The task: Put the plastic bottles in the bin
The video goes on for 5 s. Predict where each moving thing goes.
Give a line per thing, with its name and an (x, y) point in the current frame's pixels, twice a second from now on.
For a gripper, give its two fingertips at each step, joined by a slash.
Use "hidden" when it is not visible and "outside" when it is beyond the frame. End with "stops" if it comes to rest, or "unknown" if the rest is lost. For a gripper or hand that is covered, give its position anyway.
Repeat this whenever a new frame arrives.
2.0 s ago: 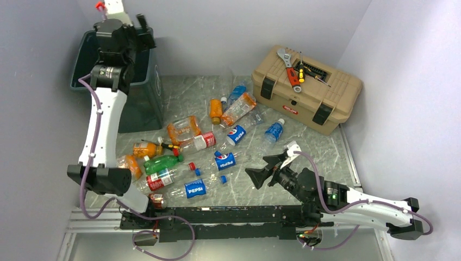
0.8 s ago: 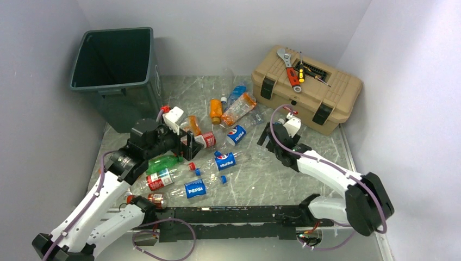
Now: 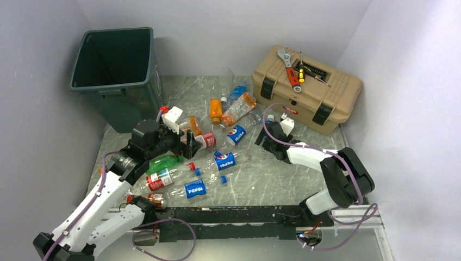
blue-label water bottle with white cap: (269, 130) (269, 131) (253, 126) (240, 146) (234, 149) (234, 149) (233, 153) (208, 123) (170, 83) (132, 60) hidden
robot's left gripper: (184, 133)/(202, 143) (185, 133)/(202, 143) (184, 131)/(201, 141) (207, 117)/(218, 127) (226, 124)/(230, 133) (231, 130)/(233, 134) (232, 134)/(234, 138) (204, 103)/(209, 108) (158, 58)/(168, 61) (106, 20)/(118, 20) (118, 32)/(128, 32)
robot's right gripper: (259, 139)/(275, 147) (262, 143)/(273, 147) (249, 145)/(258, 142) (240, 166)/(244, 158) (235, 170)/(237, 161) (234, 169)/(237, 160) (230, 170)/(238, 156) (244, 152)/(258, 144) (249, 158)/(265, 153) (250, 164)/(266, 159) (252, 167)/(268, 163)

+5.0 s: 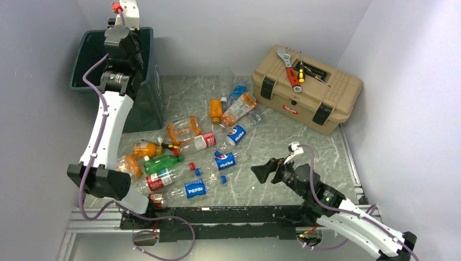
robot's left gripper: (118, 32)/(128, 32) (109, 42)/(135, 40) (140, 36)/(170, 40) (196, 134)/(211, 147) (197, 138)/(212, 151) (189, 133)/(206, 145) stops
robot's right gripper: (252, 167)/(268, 163) (253, 168)/(268, 164) (254, 168)/(270, 165) (248, 167)/(265, 166) (235, 156)/(252, 151) (224, 155)/(237, 146) (226, 160)/(238, 152) (233, 166)/(248, 158) (228, 175)/(243, 162) (232, 173)/(246, 161) (232, 180)/(246, 169)

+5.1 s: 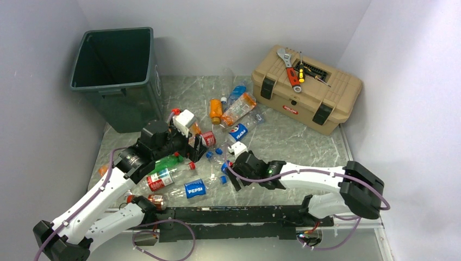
clear Pepsi bottle with blue cap: (230, 169) (229, 167) (227, 157) (231, 142) (234, 139) (230, 139) (225, 141) (224, 143) hidden hidden hidden
robot's left gripper: (192, 135)/(208, 147) (192, 135)/(208, 148) (188, 132)/(205, 145) (182, 123)/(199, 133) (209, 113)/(220, 123) (217, 110)/(225, 124) (221, 110)/(226, 118) (225, 117)/(227, 120) (200, 90)/(205, 96) (126, 11)/(138, 13) (95, 16)/(105, 14)
robot's right gripper: (232, 182)/(247, 170) (234, 183)/(245, 174) (234, 176)/(245, 167) (235, 163)/(244, 154) (225, 156)/(232, 147) (221, 158)/(228, 149) (219, 160)/(225, 150) (217, 162)/(224, 151) (231, 153)/(245, 140) (244, 157)/(261, 148) (247, 163)/(263, 154)

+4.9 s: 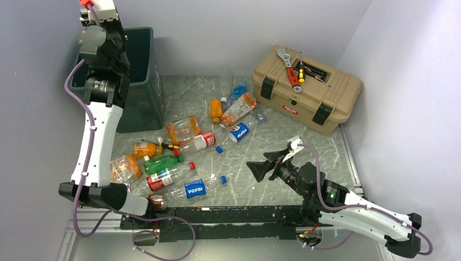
clear Pepsi bottle with blue cap: (238, 132) (238, 132) (238, 132) (238, 132) (238, 132) (239, 132) (240, 135) (245, 143) (248, 149) stops
robot's left gripper: (97, 14)/(108, 13) (112, 46)/(120, 44) (99, 43)/(126, 36) (161, 53)/(184, 60) (191, 131)/(206, 140) (186, 125)/(202, 135) (188, 127)/(203, 136) (192, 133)/(207, 141) (195, 135)/(209, 144) (196, 137)/(210, 146) (206, 143)/(216, 152)
robot's right gripper: (247, 162)/(264, 153) (247, 165)/(263, 156) (248, 164)/(265, 156) (246, 161)/(264, 154) (245, 155)/(264, 153) (234, 136)/(252, 137) (236, 121)/(250, 120) (242, 123)/(253, 123) (253, 140)/(270, 142) (256, 141)/(276, 142) (248, 130)/(260, 129)

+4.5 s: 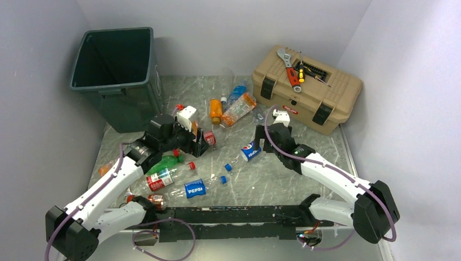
clear Pepsi bottle with blue cap: (250, 151) (248, 151) (247, 150) (245, 149) (244, 148) (242, 148) (241, 146) (241, 141) (238, 140) (237, 141) (223, 118)
robot's left gripper: (196, 137)/(210, 146) (208, 144)/(218, 153) (213, 154)/(221, 163) (210, 151)/(220, 161) (201, 140)/(214, 151) (199, 140)/(212, 150) (188, 129)/(206, 139) (224, 115)/(234, 127) (229, 111)/(240, 121) (238, 114)/(241, 117) (235, 107)/(239, 110)
robot's right gripper: (255, 140)/(275, 141) (249, 131)/(260, 130) (261, 150)/(271, 151) (252, 153)/(270, 154) (244, 170)/(263, 165) (247, 177)/(260, 172) (241, 164)/(252, 159) (234, 164)/(242, 156) (231, 165)/(238, 156) (230, 166)/(236, 157) (226, 166)/(237, 154)

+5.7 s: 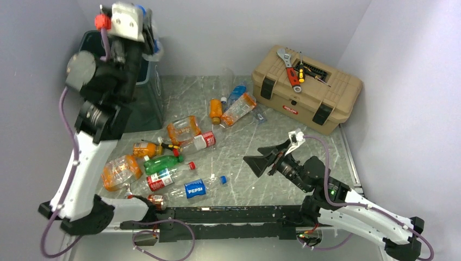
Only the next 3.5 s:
clear Pepsi bottle with blue cap: (150, 40) hidden (142, 74) hidden hidden (138, 84) stops
robot's left gripper: (138, 5)/(150, 9) (102, 14)/(112, 13) (120, 42)/(128, 40) (113, 37)/(140, 31) (182, 84)/(203, 94) (184, 134)/(200, 145) (173, 131)/(192, 139) (170, 132)/(190, 138)
robot's right gripper: (244, 156)/(258, 148) (247, 166)/(262, 159) (247, 169)/(262, 163) (248, 168)/(264, 162) (239, 157)/(258, 150) (225, 165)/(242, 158) (208, 195)/(219, 178) (200, 194)/(206, 177)

